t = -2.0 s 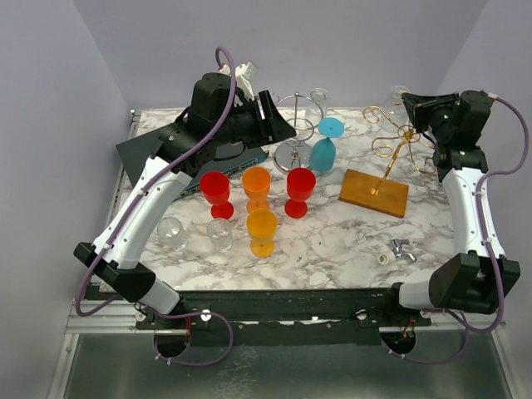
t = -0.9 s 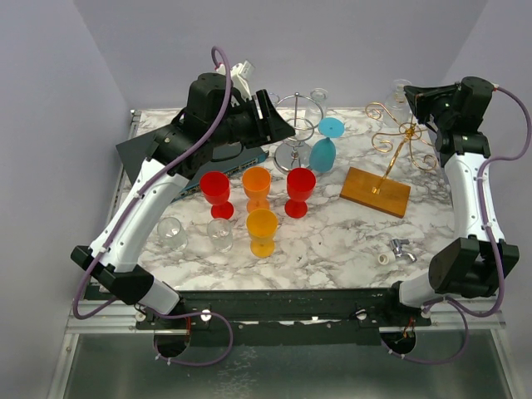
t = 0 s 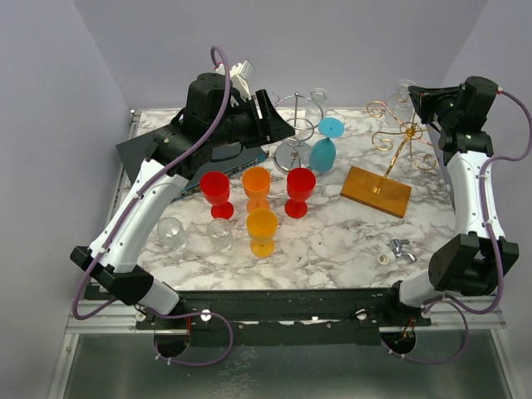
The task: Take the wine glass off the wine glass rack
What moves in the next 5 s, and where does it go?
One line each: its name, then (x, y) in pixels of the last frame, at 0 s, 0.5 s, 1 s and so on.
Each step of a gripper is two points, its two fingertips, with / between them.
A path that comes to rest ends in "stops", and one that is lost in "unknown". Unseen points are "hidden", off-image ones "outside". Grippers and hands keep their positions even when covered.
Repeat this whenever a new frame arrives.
clear wine glass: (399, 103) (401, 105) (403, 105) (404, 105) (407, 103) (411, 101) (415, 101) (416, 101) (416, 102) (419, 102) (423, 100)
robot's left gripper: (280, 134)/(294, 131) (280, 134)/(294, 131) (279, 134)/(293, 131) (279, 134)/(293, 131) (278, 134)/(292, 130) (278, 134)/(292, 130) (279, 136)/(293, 132) (307, 132)/(320, 127) (349, 135)/(362, 128) (372, 135)/(381, 129) (381, 133)/(382, 132)
robot's right gripper: (412, 90)/(412, 90) (414, 94)/(414, 94) (416, 94)/(416, 94) (417, 94)/(417, 94) (418, 92)/(418, 92) (422, 90)/(422, 90) (425, 90)/(425, 90) (425, 93)/(425, 93) (424, 94)/(424, 94) (428, 95)/(428, 95) (433, 95)/(433, 95)

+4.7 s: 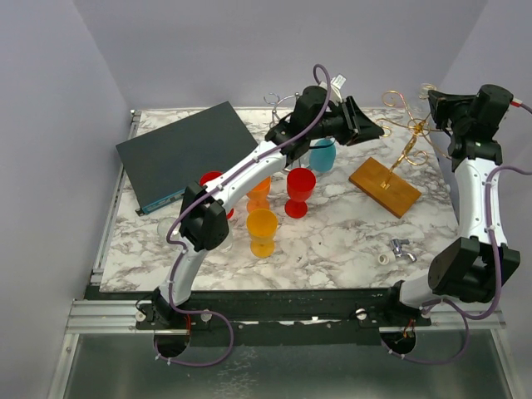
clear wine glass: (422, 102) (423, 98) (421, 96) (419, 94) (421, 96) (421, 101) (418, 104) (413, 103) (407, 101) (403, 95) (402, 86)
robot's right gripper: (432, 94)/(432, 94) (434, 94)/(434, 94) (429, 88)/(429, 88) (430, 87)/(430, 87) (435, 89)/(435, 89) (434, 95)/(434, 95) (429, 98)/(429, 98) (423, 99)/(423, 99) (420, 91)/(420, 91) (416, 88)/(416, 88) (415, 79)/(415, 79)

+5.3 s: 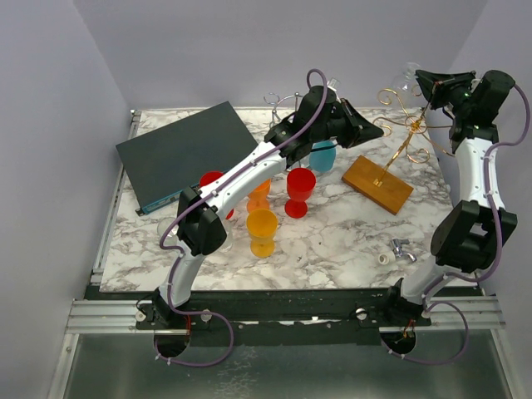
clear wine glass: (404, 81) (410, 72) (415, 62) (418, 52) (419, 45) (410, 47) (364, 53) (346, 55) (338, 60) (334, 64) (327, 71)
robot's left gripper: (379, 131)/(379, 130) (379, 131)/(379, 130) (377, 129)/(377, 129) (371, 124)/(376, 118) (364, 129)/(377, 114) (349, 119)/(363, 104) (330, 90)/(337, 79) (326, 85)/(328, 75) (324, 82)/(323, 75) (322, 77)/(319, 74) (316, 72)/(315, 72)
robot's right gripper: (417, 74)/(417, 74) (423, 64)/(423, 64) (430, 50)/(430, 50) (433, 41)/(433, 41) (440, 31)/(440, 31) (435, 35)/(435, 35) (385, 38)/(385, 38) (365, 41)/(365, 41) (359, 48)/(359, 48) (359, 53)/(359, 53) (362, 55)/(354, 68)

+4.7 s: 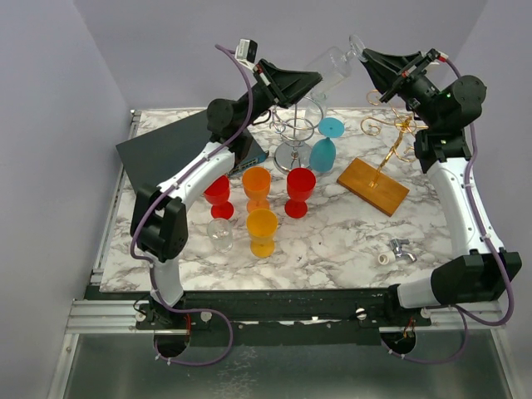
clear wine glass: (332, 66) (322, 76) (298, 116) (312, 197) (312, 230) (310, 233) stops
robot's left gripper: (319, 74)/(318, 73) (310, 74)/(310, 74) (295, 114)/(295, 114) (318, 193)/(318, 193) (323, 231)/(323, 231) (321, 238)/(321, 238) (318, 238)/(321, 240) (318, 232)/(329, 237) (319, 220)/(336, 229) (301, 164)/(319, 166) (256, 120)/(267, 113)
robot's right gripper: (359, 56)/(359, 56) (365, 48)/(358, 74) (401, 38)/(412, 59) (400, 46)/(419, 62) (392, 49)/(414, 65) (382, 58)/(405, 74) (379, 63)/(402, 78) (379, 64)/(402, 78) (380, 60)/(404, 74) (364, 58)/(385, 70) (328, 90)/(348, 100)

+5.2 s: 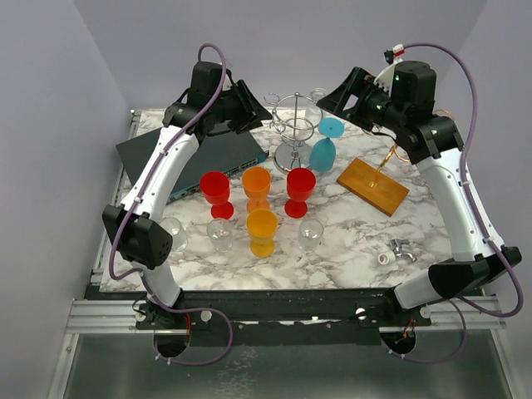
blue wine glass: (326, 145) (326, 145) (326, 144) (324, 143) (320, 142) (315, 141) (313, 142) (313, 142) (313, 145) stops
robot's left gripper: (262, 122)/(271, 115) (265, 125)/(271, 120) (272, 126)/(274, 124) (276, 118)/(276, 118) (265, 112)/(265, 112) (262, 110)/(262, 110) (260, 110)/(260, 110) (258, 112)/(258, 112) (256, 116)/(260, 113) (251, 111)/(258, 103) (251, 112)/(259, 104)
robot's right gripper: (318, 104)/(339, 114) (315, 96)/(339, 105) (315, 94)/(340, 102) (311, 102)/(337, 108) (302, 105)/(328, 109) (298, 103)/(325, 104) (298, 113)/(328, 113) (301, 126)/(329, 126) (308, 105)/(335, 112) (333, 119)/(353, 132) (326, 165)/(336, 175)

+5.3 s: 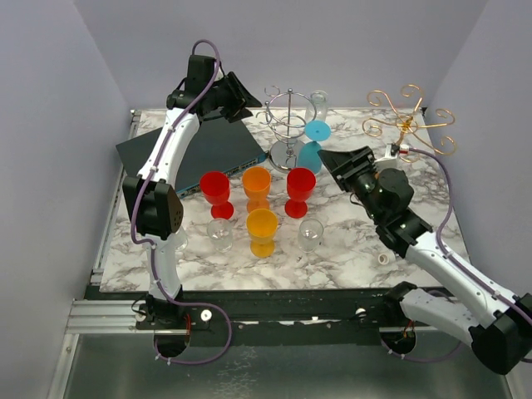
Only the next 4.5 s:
robot's right gripper: (321, 151)/(327, 160) (320, 151)/(326, 162) (323, 138)/(327, 147) (323, 129)/(325, 137) (322, 129)/(324, 140) (322, 127)/(325, 139) (324, 124)/(327, 136) (323, 132)/(326, 144) (320, 132)/(323, 142) (319, 134)/(319, 135)

